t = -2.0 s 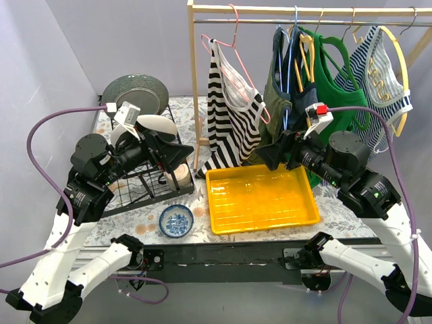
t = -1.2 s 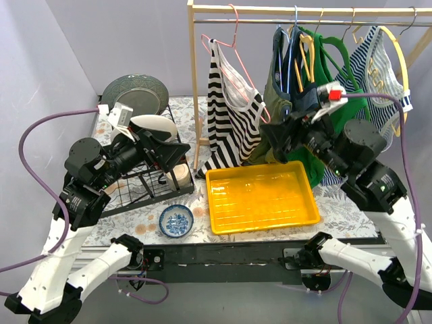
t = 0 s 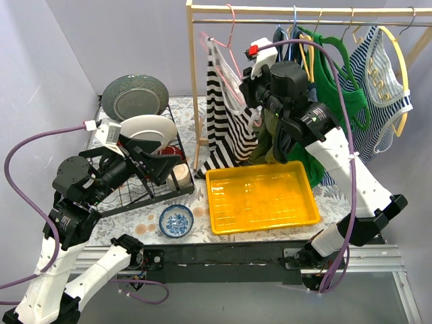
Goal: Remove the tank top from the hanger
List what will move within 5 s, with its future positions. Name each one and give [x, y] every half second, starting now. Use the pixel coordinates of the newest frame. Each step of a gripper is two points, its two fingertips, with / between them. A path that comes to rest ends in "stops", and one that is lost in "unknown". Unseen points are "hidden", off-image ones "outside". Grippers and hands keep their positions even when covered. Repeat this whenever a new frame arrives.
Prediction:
black and white striped tank top: [229, 120] [228, 118] [233, 116] [236, 127] [236, 133] [235, 135] [234, 136] [235, 137] [237, 138] [242, 130] [239, 120]
pink wire hanger: [229, 66] [229, 61] [243, 61] [242, 86] [239, 101] [233, 103] [231, 103] [239, 104] [245, 106] [246, 89] [235, 71]
robot's left gripper: [162, 141]/[180, 153] [164, 143]/[183, 156] [166, 140]/[185, 151] [172, 109]/[191, 118] [208, 66]/[221, 76] [218, 68]/[227, 81] [233, 72]/[240, 82] [238, 69]/[245, 80] [250, 78]/[251, 79] [250, 63]/[251, 63] [234, 30]/[234, 31]
robot's right gripper: [239, 86]/[241, 85] [244, 78]/[245, 78] [255, 78]/[256, 78] [258, 106]/[259, 105] [256, 120]/[256, 119] [250, 122]/[251, 122] [248, 122]/[249, 121] [256, 123]/[257, 122] [259, 123]/[260, 123] [269, 125]/[287, 112] [287, 128]/[309, 110]

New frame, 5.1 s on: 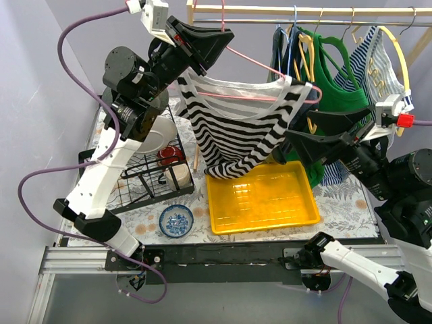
black and white striped tank top: [238, 118] [233, 125] [230, 133] [230, 141] [237, 144] [223, 154] [219, 161] [232, 165] [255, 168] [277, 168] [299, 166]
pink wire hanger: [233, 67] [223, 76] [217, 87] [209, 98] [190, 109] [205, 109] [212, 116] [211, 122] [207, 122] [190, 124] [168, 127]
robot's left gripper: [231, 30]/[231, 30] [219, 37]/[220, 37] [212, 53]/[212, 53] [210, 63]/[210, 63] [180, 76]/[181, 76] [183, 74]/[184, 74] [173, 78]/[173, 79] [166, 84]/[166, 85] [170, 81]/[170, 82] [141, 98]/[141, 99] [128, 102]/[128, 102]
robot's right gripper: [284, 128]/[305, 110] [269, 119]/[290, 106] [278, 116]/[298, 105] [276, 115]/[276, 115] [296, 115]/[296, 115] [264, 136]/[264, 136] [259, 142]/[259, 142] [254, 152]/[254, 152] [276, 132]/[276, 132] [299, 111]/[299, 111] [320, 98]/[320, 98]

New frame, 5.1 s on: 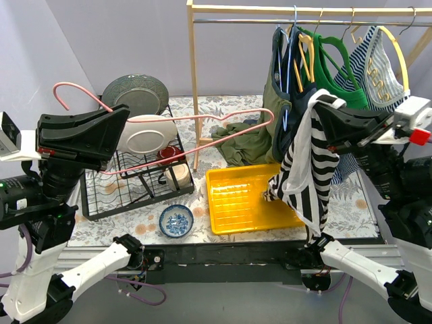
black and white striped tank top: [306, 165] [260, 179] [254, 193] [254, 197] [254, 198] stops
pink wire hanger: [162, 128] [157, 128] [152, 126] [151, 124] [151, 124] [146, 125] [143, 125] [143, 125] [148, 129] [154, 134] [163, 142]
robot's left gripper: [126, 102]/[126, 102] [120, 102]/[120, 102] [115, 99]/[116, 100] [115, 98]/[116, 98] [118, 97]/[119, 98] [113, 99]/[113, 100] [105, 100]/[105, 101] [108, 100]/[108, 100] [117, 99]/[117, 100] [120, 104]/[120, 104] [131, 111]/[132, 112]
robot's right gripper: [313, 99]/[313, 99] [251, 127]/[251, 127] [255, 164]/[255, 164] [273, 184]/[273, 184] [285, 177]/[296, 181] [273, 176]/[282, 177] [241, 183]/[242, 183] [222, 199]/[222, 199] [228, 205]/[228, 205] [229, 203]/[230, 202] [236, 175]/[249, 157]

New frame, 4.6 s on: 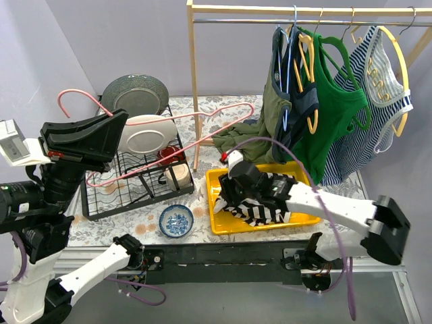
pink wire hanger: [155, 135] [166, 145] [175, 156] [180, 163] [206, 138] [233, 113] [253, 84] [230, 66] [226, 54] [213, 59] [214, 61]
robot's left gripper: [125, 106]/[125, 107] [140, 114]/[140, 114] [174, 128]/[174, 129] [184, 135]/[184, 135] [176, 119]/[190, 145] [172, 115]/[189, 138] [168, 114]/[188, 135] [169, 122]/[188, 143] [165, 123]/[185, 145] [166, 124]/[185, 146] [163, 126]/[182, 148]
robot's right gripper: [221, 195]/[230, 189] [248, 177]/[258, 151] [246, 179]/[256, 151] [245, 175]/[247, 169] [262, 169]/[262, 169] [311, 140]/[311, 140] [286, 129]/[286, 129] [250, 109]/[250, 109] [246, 100]/[246, 100] [225, 107]/[227, 107] [220, 123]/[243, 113]

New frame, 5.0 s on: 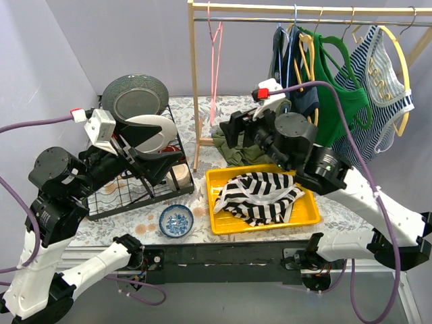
pink wire hanger: [215, 61] [212, 60] [208, 58] [205, 58] [208, 60] [210, 61] [211, 61] [203, 61] [208, 59] stops
olive green tank top with navy trim: [263, 123] [263, 123] [263, 123] [262, 119] [262, 116] [263, 117] [262, 128] [257, 138] [253, 142] stops
light blue wire hanger: [287, 64] [287, 64] [287, 64] [279, 63] [277, 61] [279, 64] [278, 92] [270, 107] [261, 110] [258, 109] [256, 109]
robot's left gripper: [163, 126]/[182, 148] [165, 127]/[184, 149] [166, 127]/[185, 148] [169, 125]/[188, 146] [167, 121]/[187, 141] [166, 110]/[189, 125] [174, 71]/[197, 86] [227, 61]/[241, 75] [244, 61]/[254, 75] [259, 72]/[267, 83] [263, 74]/[269, 81]
robot's right gripper: [220, 123]/[243, 113] [267, 82]/[292, 78] [274, 85]/[286, 83] [278, 82]/[278, 82] [284, 76]/[285, 76] [286, 84]/[287, 84] [293, 111]/[293, 111] [281, 124]/[281, 124] [271, 126]/[271, 125] [268, 124]/[269, 123] [268, 124]/[268, 123]

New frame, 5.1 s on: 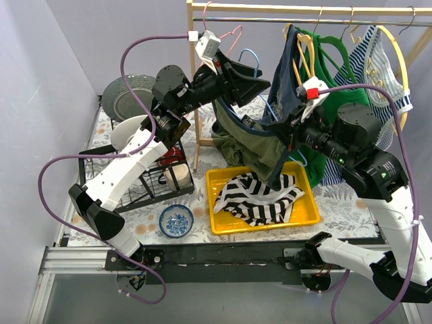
olive green tank top with navy trim: [252, 142] [250, 143] [249, 141] [245, 138] [241, 129] [240, 135] [244, 136] [246, 136] [241, 137] [231, 140] [231, 142]
light blue wire hanger: [256, 109] [254, 112] [254, 113] [241, 105] [235, 91] [233, 96] [227, 91] [222, 93] [216, 95] [209, 99] [209, 101]
robot's left gripper: [262, 72]/[270, 81] [263, 73]/[263, 73] [261, 66]/[261, 66] [244, 59]/[244, 59] [231, 33]/[231, 33] [234, 39]/[234, 39] [216, 39]/[216, 39] [206, 38]/[206, 38] [202, 41]/[202, 41] [200, 47]/[200, 47] [201, 50]/[201, 50]
robot's right gripper: [267, 124]/[268, 124] [268, 126]/[268, 125] [274, 126]/[295, 111] [318, 134]/[337, 119] [289, 154]/[306, 132] [272, 139]/[276, 133] [298, 133]/[298, 132] [309, 133]/[309, 133] [305, 136]/[306, 135] [278, 138]/[291, 126] [283, 129]/[300, 119]

